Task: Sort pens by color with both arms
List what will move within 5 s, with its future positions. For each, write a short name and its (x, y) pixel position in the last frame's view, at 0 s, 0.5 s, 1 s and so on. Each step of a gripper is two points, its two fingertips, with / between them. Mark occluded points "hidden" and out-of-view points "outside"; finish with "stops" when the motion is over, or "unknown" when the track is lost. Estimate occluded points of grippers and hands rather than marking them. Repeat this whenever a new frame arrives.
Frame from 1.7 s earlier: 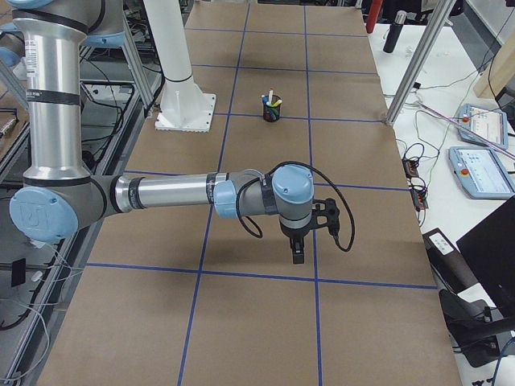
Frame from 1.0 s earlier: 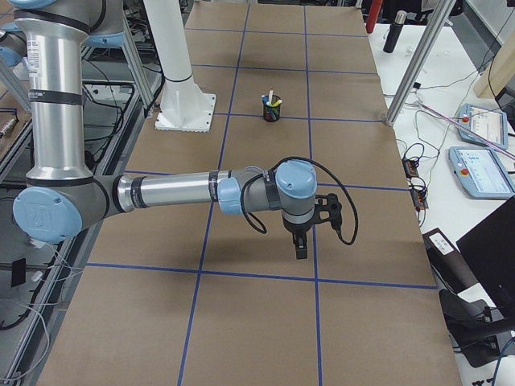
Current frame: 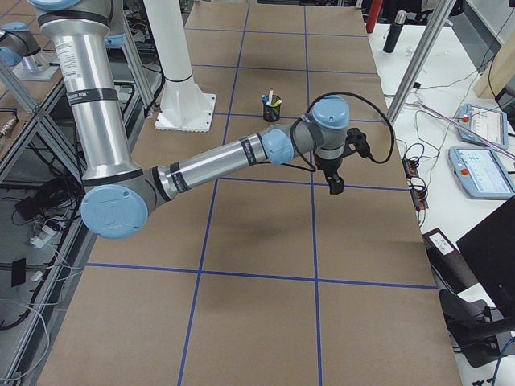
robot's left gripper: outside outside outside/(309, 1) (314, 2)/(308, 6) stops
robot's right gripper: (321, 169)/(333, 191) (321, 123)/(329, 143) (312, 98)/(315, 117) (298, 91)/(297, 107) (281, 88)/(279, 101) (268, 91)/(266, 97) (264, 92)/(262, 98) (266, 95)/(264, 101) (265, 97)/(263, 103) (264, 98)/(263, 102) (264, 96)/(263, 98)

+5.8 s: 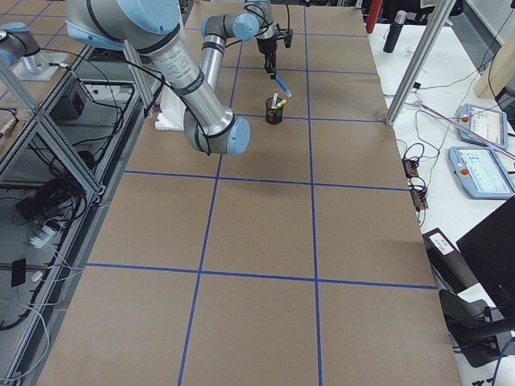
blue marker: (282, 85) (310, 86) (321, 99) (331, 114) (340, 129) (340, 134) stops
robot's left gripper: (314, 3)/(308, 7) (314, 3)/(308, 7) (314, 4)/(308, 8) (314, 6)/(308, 9) (314, 6)/(308, 9) (314, 5)/(308, 9) (315, 6)/(312, 10) (307, 29)/(307, 32) (293, 58)/(292, 63) (285, 82)/(284, 87) (282, 92)/(282, 94)
robot's right gripper: (275, 77)/(274, 79) (299, 78)/(299, 80) (327, 97)/(328, 99) (339, 118)/(339, 120) (332, 128)/(333, 130) (330, 123)/(331, 132) (336, 119)/(338, 133) (337, 127)/(338, 142) (329, 140)/(333, 156) (326, 148)/(331, 165) (326, 149)/(331, 165)

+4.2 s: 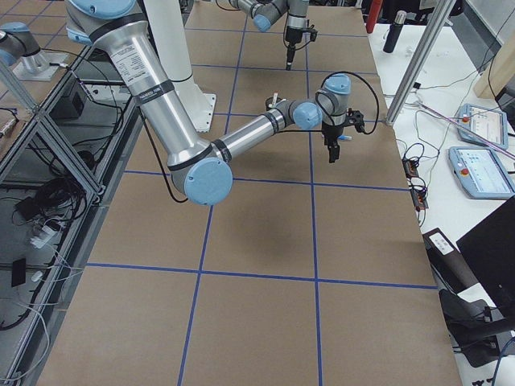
white marker with red cap: (273, 106) (273, 106) (273, 106) (273, 106) (272, 102) (271, 98) (272, 94) (283, 86) hidden hidden hidden
robot's left gripper: (289, 65)/(288, 71) (284, 88)/(284, 92) (280, 92)/(280, 95) (275, 94)/(275, 96) (274, 95)/(273, 96) (272, 92)/(272, 93) (272, 81)/(272, 81) (282, 71)/(282, 71) (295, 71)/(295, 71) (316, 81)/(317, 81) (333, 100)/(335, 100)

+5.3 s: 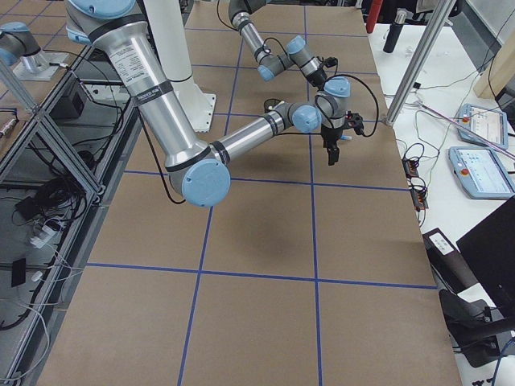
robot's left gripper: (336, 106)/(338, 106) (337, 107)/(339, 107) (335, 112)/(338, 112) (330, 112)/(337, 112) (326, 106)/(334, 108) (316, 86)/(321, 91) (309, 54)/(309, 60) (309, 42)/(306, 47) stops
robot's right gripper: (326, 148)/(331, 164) (325, 148)/(330, 165) (325, 149)/(329, 165) (325, 149)/(330, 165) (325, 145)/(330, 162) (322, 131)/(324, 148) (304, 110)/(303, 127) (290, 95)/(287, 110) (277, 94)/(275, 108) (272, 99)/(273, 109) (272, 102)/(274, 110)

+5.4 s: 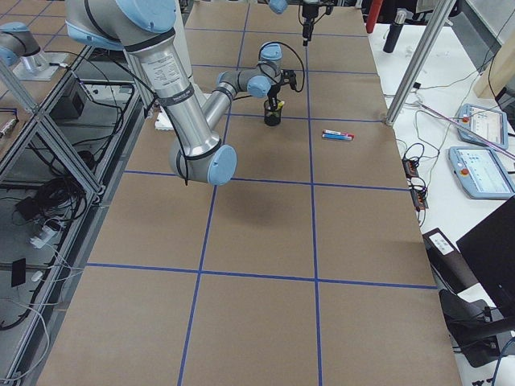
green marker: (274, 114) (275, 113) (276, 104) (277, 94) (295, 87) (323, 87) (346, 97) (347, 108) (345, 116) (342, 121) (339, 125)
robot's right gripper: (271, 105)/(273, 111) (271, 107)/(272, 111) (271, 103)/(271, 107) (270, 89)/(270, 92) (284, 76)/(284, 80) (317, 78)/(317, 81) (339, 91)/(339, 93) (340, 103)/(340, 105) (336, 111)/(335, 113) (336, 112)/(334, 118) (340, 106)/(337, 119)

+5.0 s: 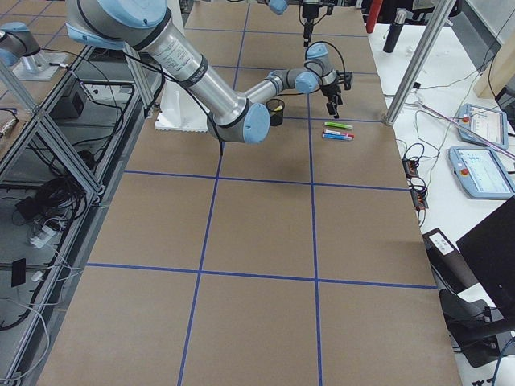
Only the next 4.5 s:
robot's left gripper: (308, 43)/(306, 48) (301, 51)/(302, 56) (293, 63)/(295, 70) (292, 83)/(294, 93) (282, 95)/(284, 108) (280, 98)/(281, 111) (279, 103)/(280, 111) stops
robot's right gripper: (340, 106)/(337, 119) (342, 117)/(342, 133) (341, 131)/(344, 149) (339, 144)/(343, 164) (338, 149)/(342, 168) stops

